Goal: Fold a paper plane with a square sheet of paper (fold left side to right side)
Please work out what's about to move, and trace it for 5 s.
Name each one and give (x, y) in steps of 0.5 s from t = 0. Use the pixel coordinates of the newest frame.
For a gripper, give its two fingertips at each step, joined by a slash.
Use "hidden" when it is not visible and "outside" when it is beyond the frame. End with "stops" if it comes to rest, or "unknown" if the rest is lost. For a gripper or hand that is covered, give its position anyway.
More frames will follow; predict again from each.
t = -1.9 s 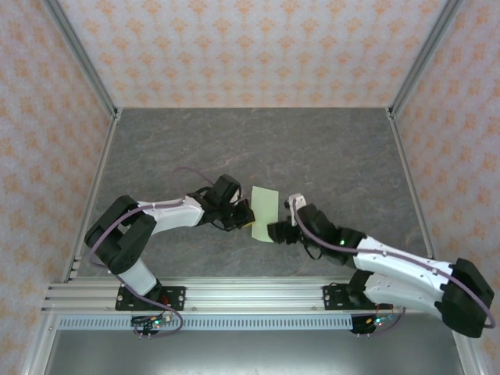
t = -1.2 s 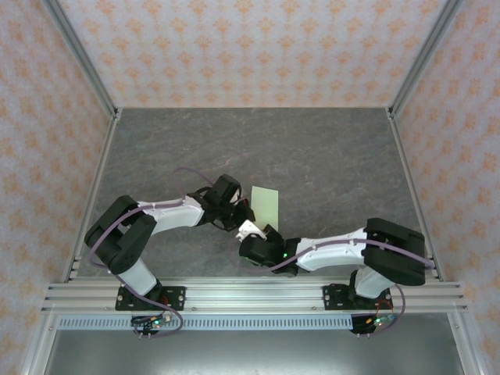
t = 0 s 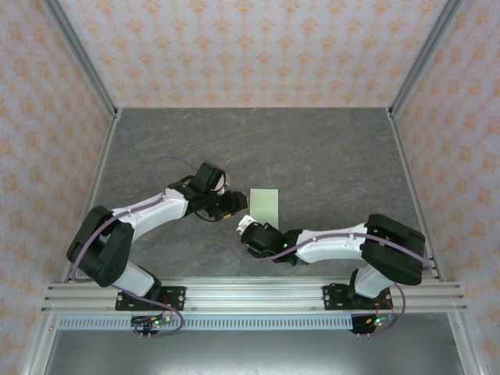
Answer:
robot's left gripper: (234, 213)/(246, 208) (263, 199)/(267, 199) (268, 206)/(272, 206) stops
robot's right gripper: (256, 236)/(257, 236) (257, 235)/(257, 235) (260, 228)/(260, 228) (272, 222)/(272, 222) stops

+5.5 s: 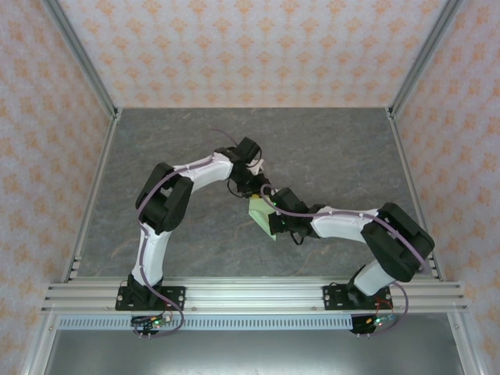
robot's left gripper: (262, 197)/(269, 196) (248, 201)/(249, 201) (260, 214)/(260, 214) (260, 217)/(260, 216) (257, 220)/(257, 219) stops
robot's right gripper: (273, 221)/(273, 221) (272, 221)/(272, 221) (272, 221)/(272, 221) (272, 221)/(272, 221) (271, 221)/(271, 221) (266, 218)/(277, 216) (257, 228)/(262, 229) (259, 229)/(264, 231) (260, 234)/(265, 235) (260, 235)/(264, 236) (267, 242)/(270, 243)

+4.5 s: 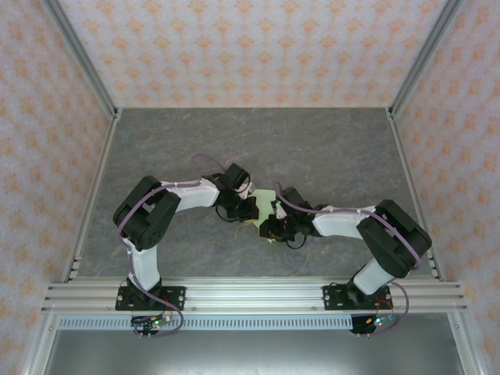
robot's left gripper: (257, 220)/(257, 220) (257, 220)/(258, 220) (257, 220)/(258, 220) (257, 220)/(258, 220) (259, 222)/(259, 222) (263, 230)/(263, 230) (262, 229)/(263, 229) (255, 222)/(255, 222) (247, 215)/(247, 215) (235, 208)/(235, 208) (259, 219)/(260, 218)
robot's right gripper: (260, 235)/(264, 236) (267, 242)/(270, 243) (270, 232)/(270, 232) (271, 237)/(271, 237) stops

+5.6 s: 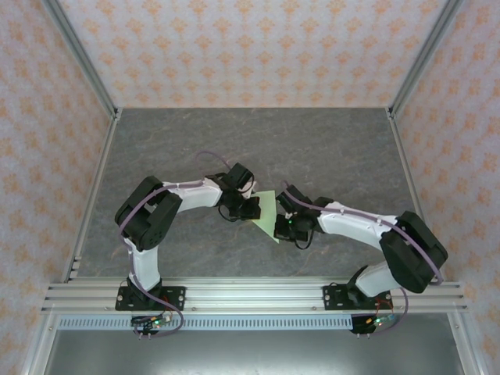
robot's left gripper: (258, 218)/(259, 218) (258, 218)/(258, 218) (258, 218)/(258, 218) (256, 215)/(258, 214) (236, 212)/(247, 209) (240, 216)/(252, 213) (246, 215)/(259, 211) (254, 212)/(265, 208) (254, 210)/(265, 205) (255, 206)/(266, 201) (256, 206)/(267, 200)
robot's right gripper: (279, 236)/(279, 236) (273, 235)/(273, 235) (278, 241)/(278, 241) (291, 240)/(293, 241) (274, 216)/(287, 216) (273, 219)/(280, 219) (275, 218)/(279, 218) (278, 206)/(290, 205) (268, 229)/(280, 225) (268, 232)/(278, 229) (265, 230)/(275, 227)

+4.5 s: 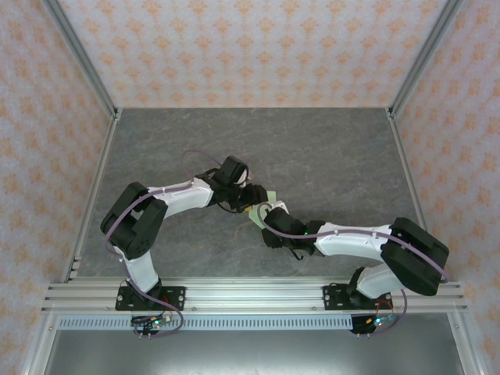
robot's left gripper: (255, 206)/(266, 201) (256, 206)/(267, 200) (256, 204)/(267, 198) (250, 198)/(263, 193) (233, 204)/(247, 198) (244, 216)/(256, 212) (255, 212)/(266, 208) stops
robot's right gripper: (268, 232)/(278, 229) (265, 230)/(275, 227) (268, 231)/(275, 228) (269, 231)/(273, 229) (270, 228)/(272, 227) (272, 230)/(273, 229) (274, 229)/(275, 228) (273, 227)/(274, 227) (272, 228)/(274, 228) (273, 220)/(278, 220) (277, 212)/(281, 214)

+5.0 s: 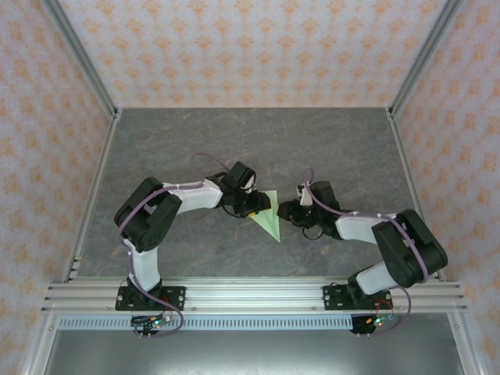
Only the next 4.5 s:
robot's left gripper: (258, 213)/(269, 208) (258, 213)/(269, 209) (258, 213)/(269, 209) (258, 213)/(269, 209) (258, 213)/(269, 209) (258, 213)/(269, 209) (259, 208)/(268, 205) (270, 200)/(272, 199) (267, 204)/(270, 203) (266, 207)/(268, 206)

